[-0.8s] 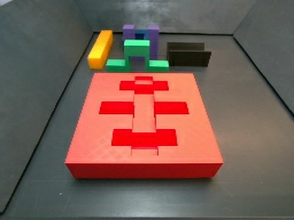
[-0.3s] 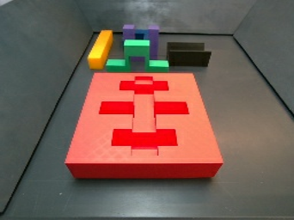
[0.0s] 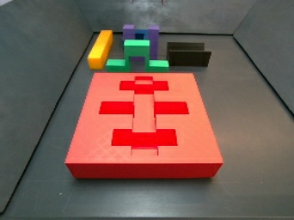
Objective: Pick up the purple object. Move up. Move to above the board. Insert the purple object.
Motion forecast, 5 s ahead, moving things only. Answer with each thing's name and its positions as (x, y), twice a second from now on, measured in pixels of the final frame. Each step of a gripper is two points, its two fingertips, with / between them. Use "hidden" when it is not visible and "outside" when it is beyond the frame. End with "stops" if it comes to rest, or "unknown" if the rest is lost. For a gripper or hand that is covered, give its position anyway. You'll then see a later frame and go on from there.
gripper: (162, 3)/(132, 2) (176, 13)/(146, 12) (184, 23)/(154, 22) (177, 26)/(148, 24) (173, 33)/(145, 30) (169, 39)/(141, 37) (161, 38)/(148, 37) (161, 38)/(149, 37) (161, 38)/(149, 37) (162, 24)/(149, 23) outside

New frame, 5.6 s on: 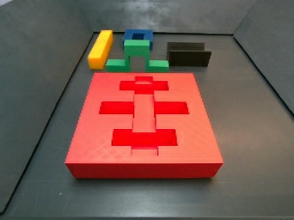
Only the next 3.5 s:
purple U-shaped block: hidden hidden (119, 5) (131, 42) (145, 85) (146, 112) (145, 120) (146, 129)
gripper: outside outside outside (178, 23)/(147, 23) (187, 81)/(158, 82) (184, 105)/(157, 105) (183, 112)/(157, 113) (180, 127)/(156, 127)

